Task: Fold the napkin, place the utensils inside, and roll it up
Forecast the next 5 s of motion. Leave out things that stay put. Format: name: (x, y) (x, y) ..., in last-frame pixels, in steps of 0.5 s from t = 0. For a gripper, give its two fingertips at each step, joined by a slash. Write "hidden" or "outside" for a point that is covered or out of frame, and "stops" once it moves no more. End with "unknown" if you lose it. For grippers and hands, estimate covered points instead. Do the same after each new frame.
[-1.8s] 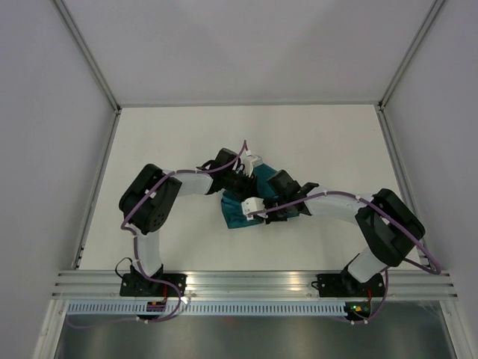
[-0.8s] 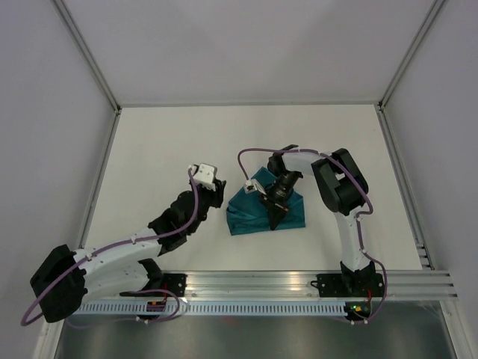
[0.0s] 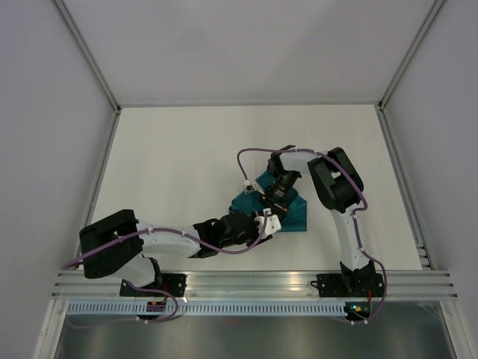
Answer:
robot's left gripper: (268, 224)/(271, 234) (267, 229)/(269, 238) (265, 226)/(268, 235) (270, 230)/(270, 230) (272, 230)/(272, 230) (273, 231)/(273, 231) (274, 235)/(274, 235) (274, 236)/(274, 236) (274, 236)/(274, 236) (267, 222)/(269, 223) (254, 189)/(258, 191)
robot's right gripper: (272, 230)/(272, 229) (272, 230)/(272, 229) (272, 230)/(272, 229) (274, 230)/(274, 228) (277, 205)/(278, 198) (294, 196)/(298, 186) (286, 231)/(286, 219) (282, 240)/(281, 229) (280, 235)/(279, 232) (275, 228)/(275, 226) (278, 233)/(278, 232)

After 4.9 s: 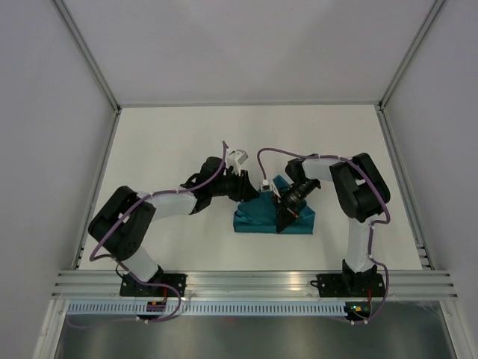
teal cloth napkin: (274, 212) (279, 217) (284, 222) (285, 224) (292, 227) (295, 223) (298, 219) (298, 218) (295, 217) (293, 217) (290, 217)
robot's left gripper: (255, 193)/(259, 195) (256, 210)/(260, 216) (273, 237)/(275, 247) (277, 234)/(277, 243) (285, 239)/(285, 242) (290, 237)/(290, 240) (294, 237)/(294, 238) (295, 234)/(295, 235) (292, 233)/(292, 234) stops
robot's right gripper: (277, 231)/(277, 229) (281, 239)/(281, 238) (283, 240)/(283, 239) (284, 241)/(284, 240) (290, 243)/(291, 240) (296, 214)/(300, 209) (324, 185)/(330, 181) (336, 177)/(342, 174) (330, 210)/(332, 204) (308, 229)/(308, 220) (299, 234)/(299, 224)

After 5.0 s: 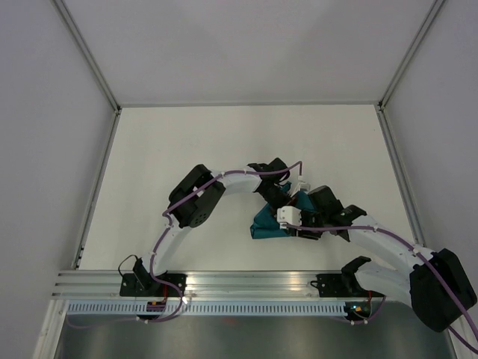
teal cloth napkin: (290, 217) (287, 216) (285, 214) (282, 211) (279, 208) (279, 207) (279, 206) (281, 211) (283, 214) (285, 214) (287, 215)
robot's left gripper: (289, 232)/(289, 232) (287, 230)/(287, 230) (285, 229)/(285, 229) (281, 224)/(283, 225) (261, 193)/(265, 194) (231, 172)/(235, 172) (249, 192)/(255, 196) (276, 223)/(279, 229) (282, 227)/(284, 234) (285, 229)/(286, 233) (287, 230)/(287, 232)
robot's right gripper: (299, 234)/(299, 224) (295, 235)/(294, 223) (290, 232)/(290, 222) (288, 228)/(287, 223) (283, 224)/(283, 219) (283, 222)/(282, 218) (282, 221)/(282, 218) (283, 228)/(283, 225) (285, 231)/(284, 228) (286, 232)/(286, 229) (288, 212)/(289, 203)

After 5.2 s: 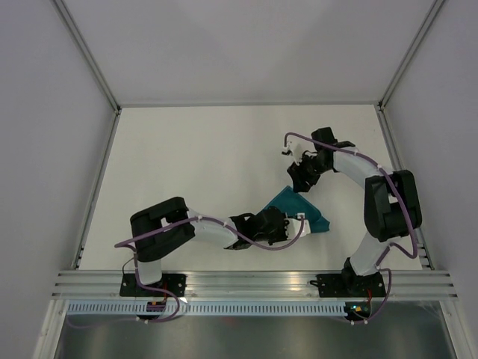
teal cloth napkin: (288, 215) (291, 207) (292, 206) (287, 205) (280, 207) (277, 209) (275, 209) (270, 207) (268, 207) (269, 209) (276, 215)
robot's left gripper: (287, 229)/(288, 231) (292, 218)/(292, 220) (291, 215)/(292, 216) (284, 215)/(285, 215) (277, 218)/(277, 218) (275, 221)/(276, 221) (274, 221)/(276, 221) (264, 213)/(267, 213) (248, 195)/(251, 195) (243, 190)/(246, 192) (263, 219)/(266, 225)
robot's right gripper: (294, 190)/(300, 181) (316, 172)/(326, 164) (321, 182)/(331, 172) (308, 206)/(312, 193) (293, 222)/(293, 207) (283, 226)/(282, 211) (279, 220)/(279, 215) (273, 217)/(273, 212) (273, 215)/(272, 211) (273, 216)/(272, 213) (277, 225)/(277, 223)

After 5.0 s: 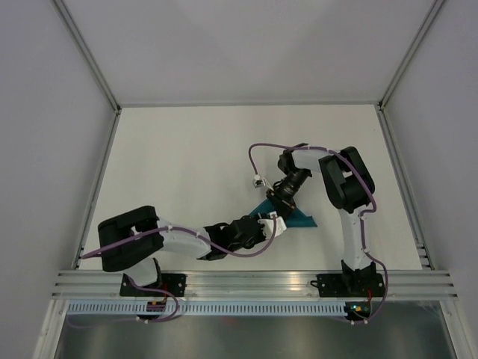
teal cloth napkin: (276, 215) (277, 218) (278, 219) (279, 219) (282, 217) (287, 217) (292, 220) (293, 220) (292, 221) stops
robot's left gripper: (265, 222)/(268, 228) (271, 222)/(273, 230) (274, 221)/(276, 230) (276, 225)/(276, 227) (279, 226)/(279, 228) (284, 228)/(284, 230) (290, 227)/(291, 229) (291, 227)/(291, 228) (289, 227)/(289, 228) stops
robot's right gripper: (277, 226)/(277, 224) (279, 227)/(279, 226) (280, 227)/(280, 226) (281, 227)/(281, 226) (282, 224)/(283, 219) (286, 179)/(293, 171) (328, 154)/(339, 146) (324, 204)/(329, 189) (306, 230)/(307, 213) (293, 226)/(293, 210) (291, 229)/(291, 214)

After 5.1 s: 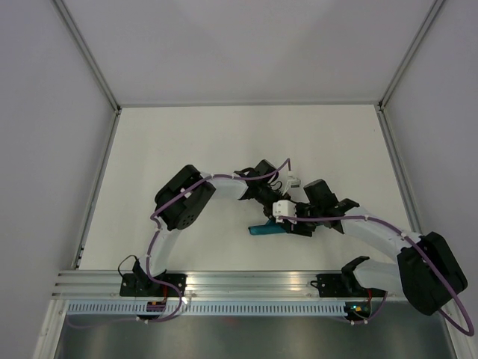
teal cloth napkin: (290, 224) (287, 222) (276, 213) (269, 206) (269, 204) (274, 212) (276, 214) (278, 215) (283, 216) stops
robot's left gripper: (286, 228)/(287, 229) (284, 228)/(285, 229) (263, 212)/(266, 213) (234, 191)/(239, 192) (257, 198)/(264, 208) (264, 209)/(268, 221) (272, 212)/(274, 222) (276, 217)/(277, 222) (279, 219)/(280, 225) (282, 217)/(284, 222) (282, 216)/(284, 219)
robot's right gripper: (292, 231)/(292, 216) (291, 228)/(291, 222) (279, 218)/(279, 213) (273, 209)/(272, 205) (273, 210)/(272, 207) (277, 219)/(276, 217) (278, 221)/(278, 219) (280, 222)/(280, 219) (283, 191)/(286, 182) (313, 171)/(321, 159) (306, 222)/(310, 206)

